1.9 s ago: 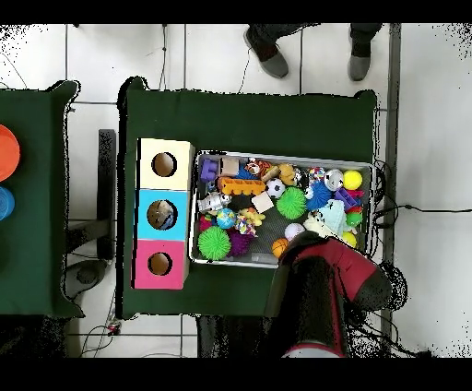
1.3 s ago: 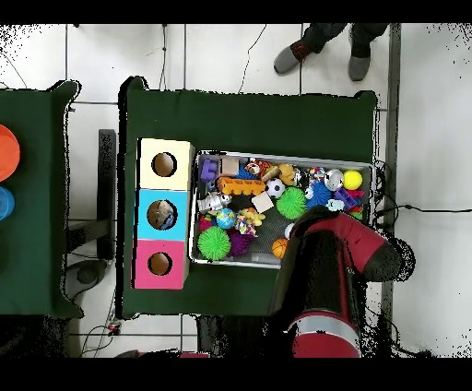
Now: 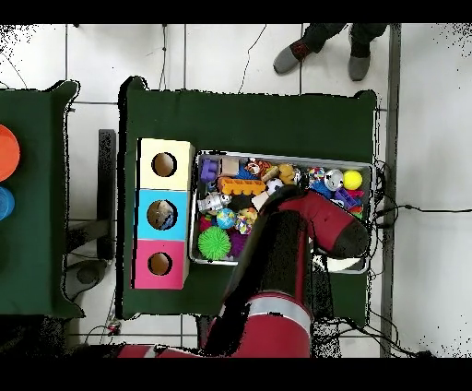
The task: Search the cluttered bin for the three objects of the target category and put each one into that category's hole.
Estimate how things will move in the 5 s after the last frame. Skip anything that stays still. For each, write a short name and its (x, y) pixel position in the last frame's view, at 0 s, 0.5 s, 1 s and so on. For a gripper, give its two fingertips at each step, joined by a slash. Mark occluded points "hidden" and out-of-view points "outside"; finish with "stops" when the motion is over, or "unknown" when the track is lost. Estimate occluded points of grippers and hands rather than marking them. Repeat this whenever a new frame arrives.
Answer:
robot gripper: (302, 212)/(291, 226) (299, 199)/(288, 212) (294, 192)/(283, 206) (290, 187)/(280, 200) (286, 183)/(276, 196) (282, 180)/(273, 195) (271, 177)/(263, 191) (261, 175)/(253, 189) (257, 174)/(249, 188) (257, 176)/(249, 189) (255, 179)/(247, 192)

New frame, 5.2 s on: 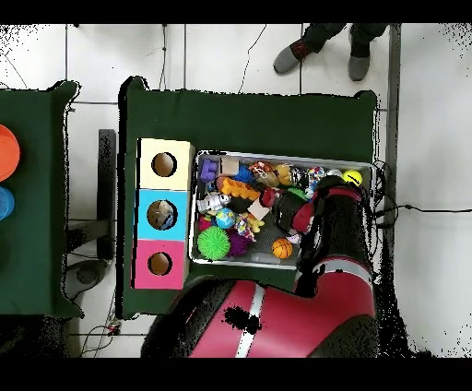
long orange brick: (240, 190) (233, 198) (231, 200) (230, 201) hidden hidden hidden hidden hidden hidden hidden
polka-dot cloth toy: (246, 227) (241, 229) hidden hidden (246, 237) (247, 236) (251, 237) stops
robot gripper: (254, 181)/(246, 193) (243, 190)/(235, 202) (240, 193)/(232, 205) (239, 196)/(231, 207) (240, 200)/(232, 211) (245, 202)/(236, 213) (251, 204)/(242, 216) (254, 206)/(245, 217) stops

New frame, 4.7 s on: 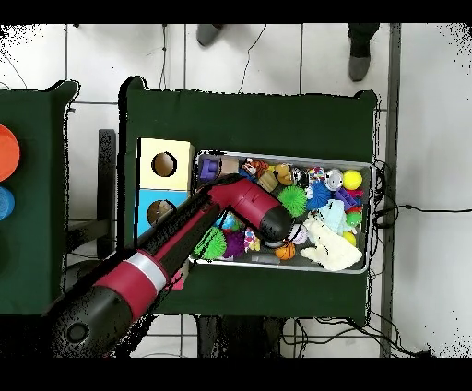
white baseball: (297, 234) (297, 234) (297, 234) (298, 234) (299, 234) (302, 236) (305, 237) (307, 238) (305, 238) (302, 237) (298, 236)

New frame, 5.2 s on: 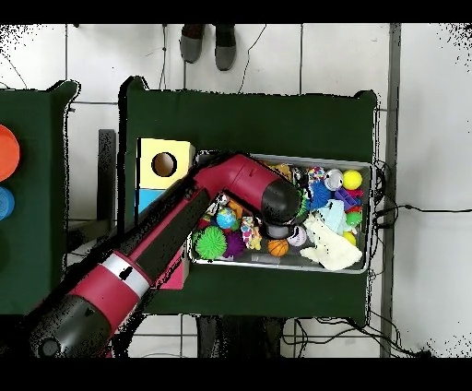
robot gripper: (263, 204)/(251, 213) (252, 192)/(241, 201) (240, 183)/(229, 194) (229, 178)/(220, 189) (222, 174)/(214, 185) (219, 172)/(210, 183) (218, 171)/(209, 182) (218, 171)/(209, 182) (219, 172)/(210, 183) stops

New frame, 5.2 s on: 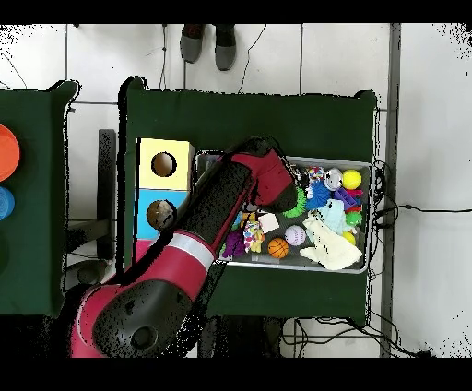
long orange brick: (238, 212) (243, 221) (270, 235) (288, 231) (297, 234) (298, 234) (299, 234) (301, 233) (302, 233) stops
globe ball: (232, 219) (236, 224) (252, 235) (263, 234) (261, 233) (261, 233) (261, 233) (262, 233) (261, 233) (256, 239) hidden
small basketball: (278, 248) (278, 248) (290, 250) (296, 249) (297, 249) (297, 249) (297, 249) (297, 249) (297, 249) hidden hidden
white baseball: (296, 235) (296, 235) (303, 235) (313, 238) (316, 240) stops
pale wooden block: (268, 222) (270, 223) (285, 225) (299, 228) (301, 225) (302, 225) (302, 226) (304, 229) stops
purple brick: hidden hidden (235, 192) (261, 209) (268, 209) hidden hidden hidden hidden hidden hidden
polka-dot cloth toy: (254, 235) (256, 238) (280, 248) (291, 251) (295, 254) (296, 254) (296, 253) (296, 252) (295, 252) (299, 255) (301, 256)
robot gripper: (222, 173)/(213, 184) (230, 180)/(221, 191) (249, 190)/(240, 201) (270, 201)/(261, 212) (276, 202)/(267, 213) (277, 202)/(268, 213) (277, 201)/(268, 212) (275, 198)/(266, 209) (269, 199)/(260, 210) (266, 212)/(255, 222) (264, 225)/(252, 233)

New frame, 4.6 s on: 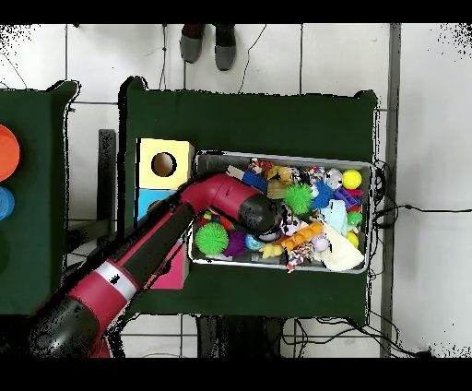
robot gripper: (265, 214)/(254, 223) (264, 226)/(252, 234) (264, 229)/(252, 236) (266, 229)/(254, 236) (266, 226)/(254, 235) (266, 226)/(254, 235) (265, 221)/(254, 229) (264, 208)/(253, 218) (261, 202)/(251, 212) stops

